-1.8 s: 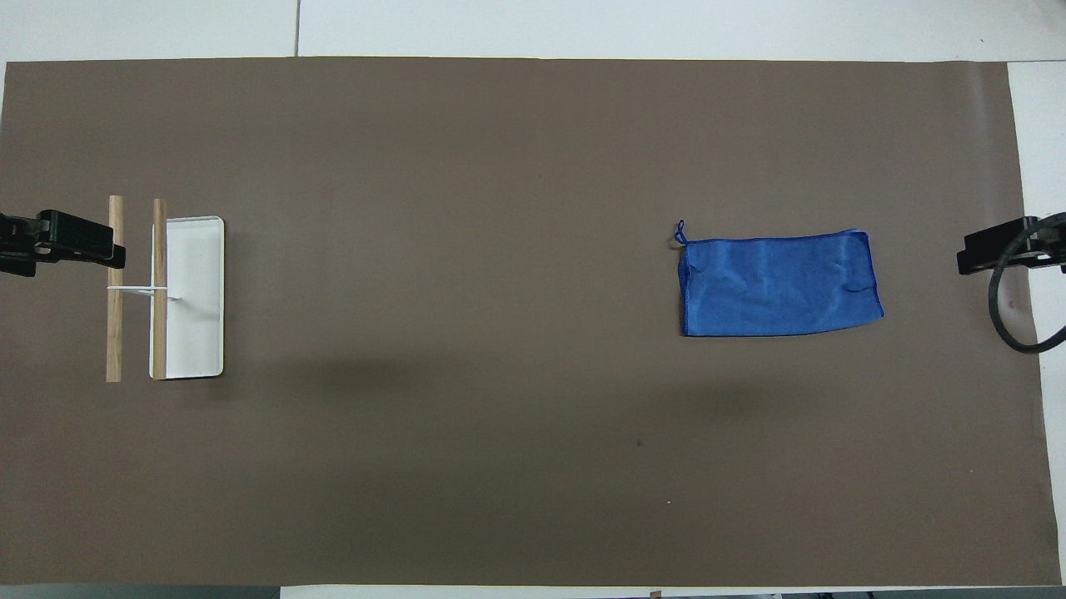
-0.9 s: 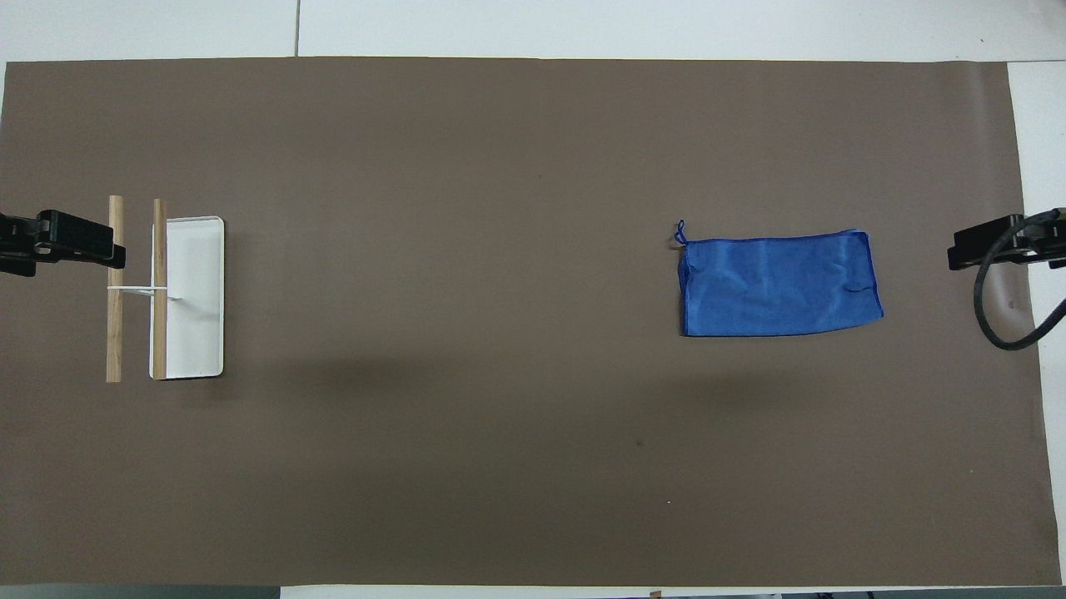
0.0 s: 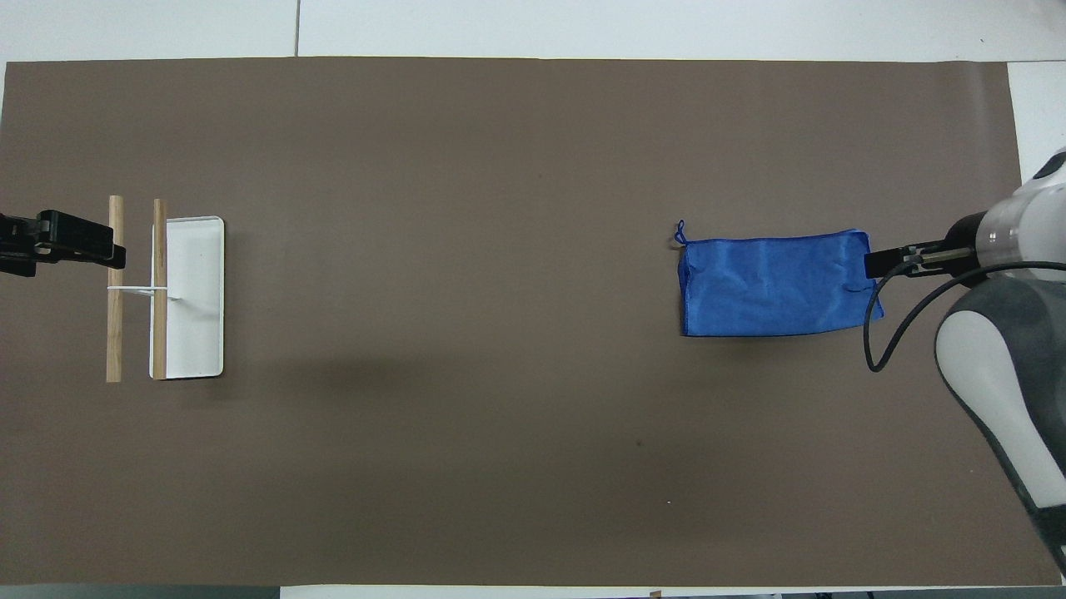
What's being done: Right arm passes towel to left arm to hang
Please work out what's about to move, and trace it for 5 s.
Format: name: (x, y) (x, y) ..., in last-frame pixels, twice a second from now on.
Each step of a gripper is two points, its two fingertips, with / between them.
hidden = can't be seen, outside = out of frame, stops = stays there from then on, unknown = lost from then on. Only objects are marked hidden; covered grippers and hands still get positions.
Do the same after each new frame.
blue towel: (779, 285) (779, 285) (779, 285) (777, 287) (771, 287) (764, 263) (693, 207) (538, 169) (420, 182) (379, 201) (366, 210)
robot's left gripper: (115, 258)/(31, 267) (115, 258)/(31, 267) (115, 258)/(31, 267) (115, 258)/(31, 267) (115, 258)/(31, 267) (115, 258)/(31, 267) (116, 258)/(31, 267) (131, 257)/(50, 274) (214, 245)/(148, 288) (301, 191)/(279, 266) (341, 160)/(348, 238)
robot's right gripper: (942, 258)/(868, 266) (856, 254)/(797, 269) (826, 279)/(771, 291) (811, 287)/(765, 300) (787, 292)/(780, 294) (813, 267)/(805, 268) (708, 211)/(701, 207) (541, 142)/(537, 133) (443, 151)/(441, 140) (394, 178)/(392, 167) (392, 178)/(390, 167)

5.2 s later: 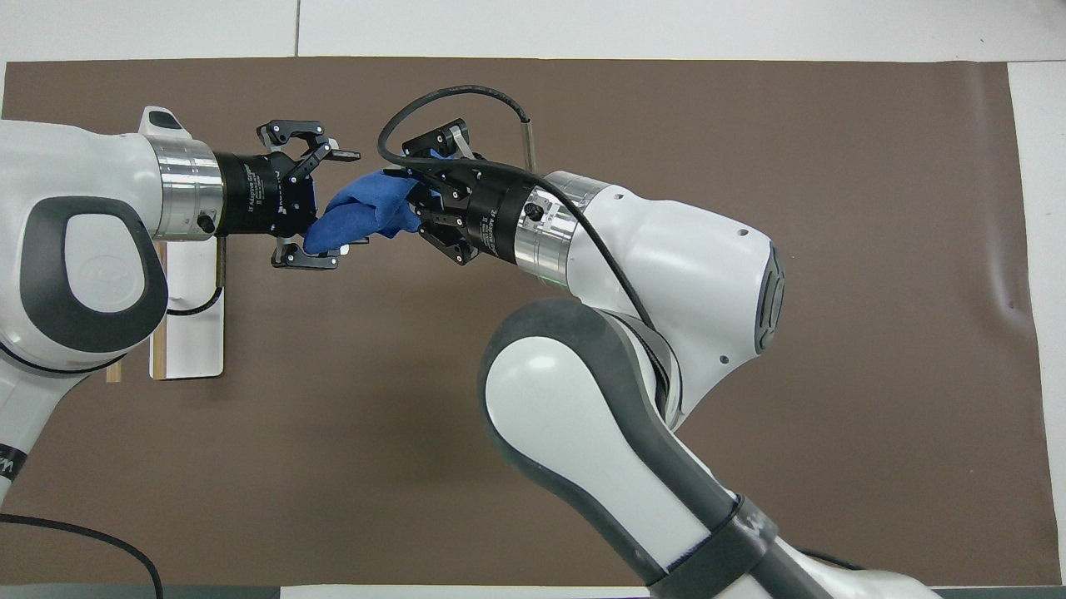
blue towel: (366, 210) (366, 210) (367, 207) (382, 211) (313, 200) (206, 216) (130, 248) (123, 260) (126, 266) (135, 267) (160, 265)
robot's left gripper: (353, 156)/(362, 233) (365, 161)/(372, 211) (372, 182)/(372, 184) (349, 170)/(349, 172) (273, 155)/(273, 157) (151, 167)/(151, 169) (50, 222)/(50, 223) (4, 241)/(4, 242) (9, 261)/(10, 262) (20, 255)/(26, 288) outside
robot's right gripper: (392, 178)/(390, 167) (393, 179)/(390, 168) (396, 176)/(394, 166) (403, 178)/(397, 156) (527, 161)/(494, 96) (685, 151)/(627, 120) (824, 186)/(754, 177) (969, 225)/(887, 219) (1058, 237)/(961, 236) (1050, 246)/(953, 246) (1037, 246)/(942, 245)

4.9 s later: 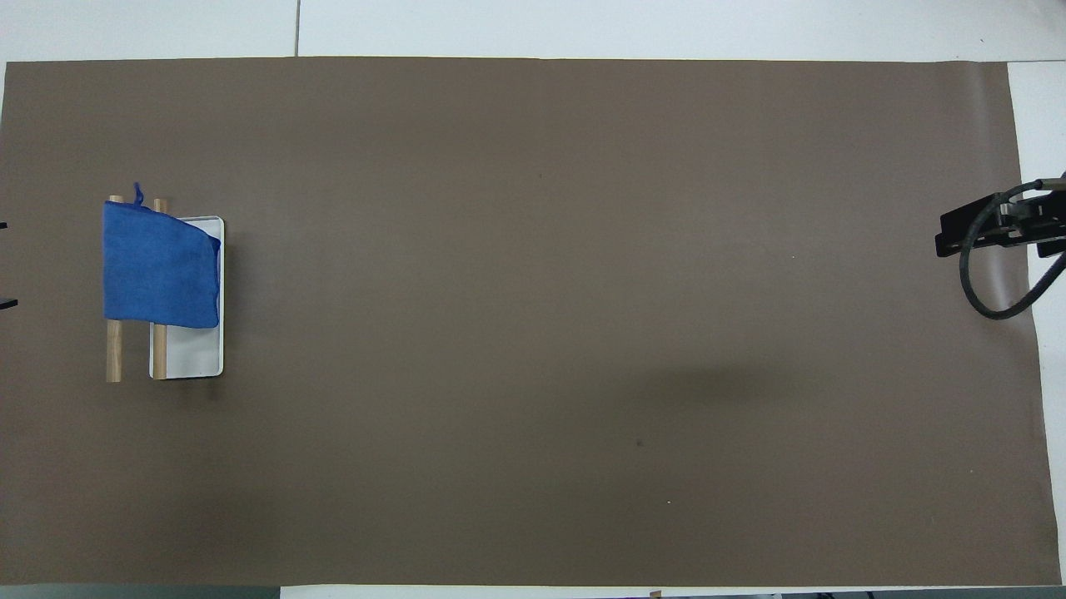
robot's left gripper: outside/(6, 299) (1, 198)/outside (87, 155)/(43, 219) (118, 191)/(43, 222) (122, 242)/(38, 250) (117, 261)/(30, 264) (112, 261)/(23, 262) (104, 261)/(15, 263) stops

